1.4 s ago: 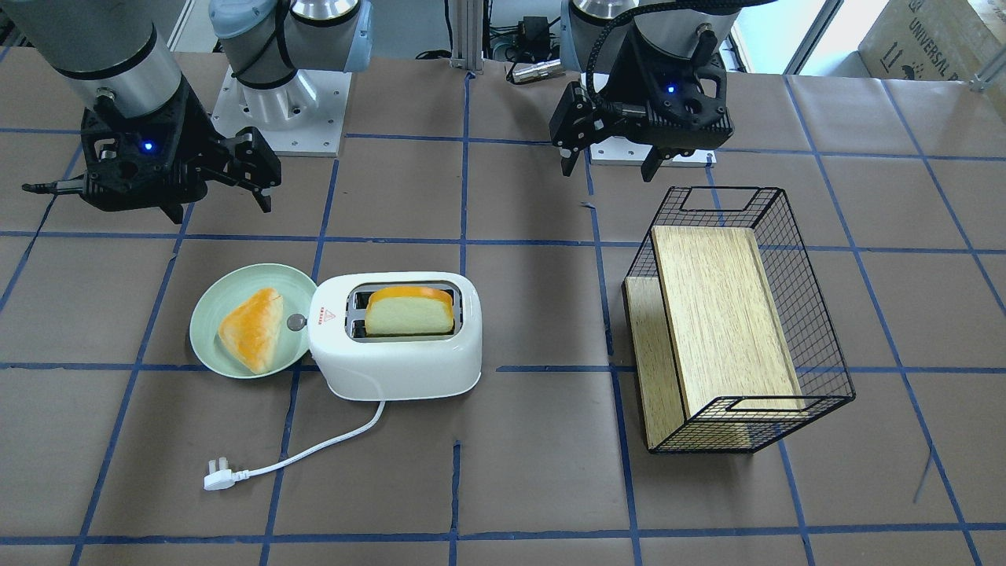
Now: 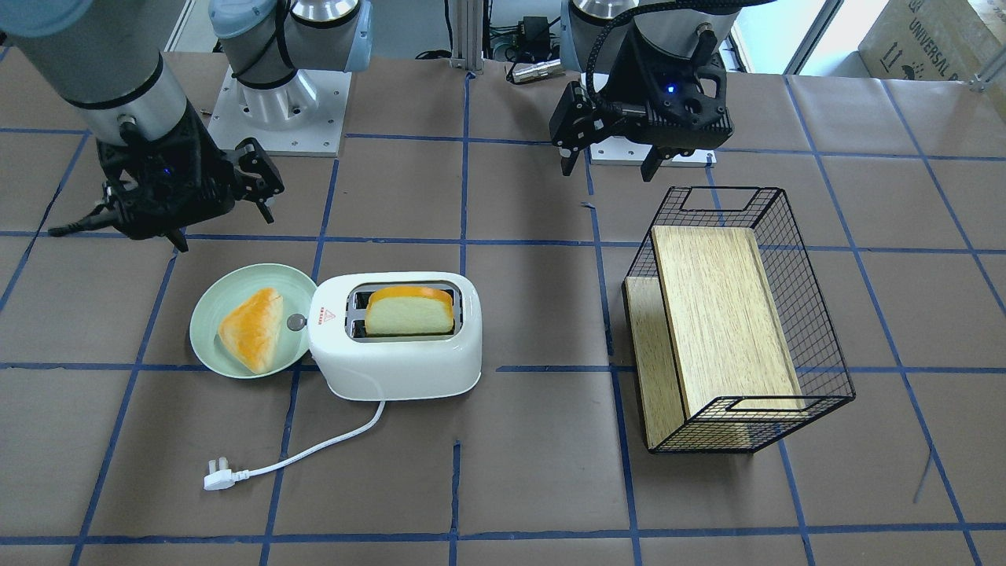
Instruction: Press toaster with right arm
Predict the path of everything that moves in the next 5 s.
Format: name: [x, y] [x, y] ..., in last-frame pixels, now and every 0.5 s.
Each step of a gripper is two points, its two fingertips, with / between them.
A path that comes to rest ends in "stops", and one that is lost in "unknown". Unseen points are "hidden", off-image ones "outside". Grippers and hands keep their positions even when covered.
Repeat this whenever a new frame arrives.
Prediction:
robot's right gripper: [259, 210]/[178, 232] [240, 256]/[187, 315] [250, 287]/[218, 351] [283, 310]/[266, 360] [282, 327]/[277, 345] [282, 328]/[281, 334] [280, 322]/[279, 327] [288, 314]/[287, 320] [289, 315]/[288, 320] stops

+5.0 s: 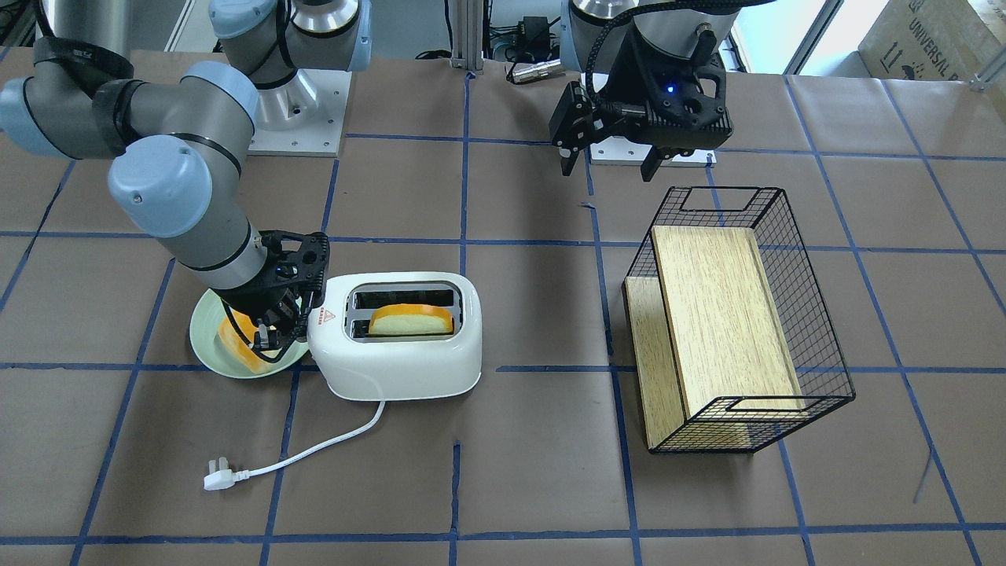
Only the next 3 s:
robot's right gripper: [291, 322]/[290, 328] [293, 324]/[292, 330] [295, 326]/[294, 332] [286, 329]/[284, 338] [271, 291]/[259, 318] [275, 230]/[218, 274] [259, 190]/[176, 209]

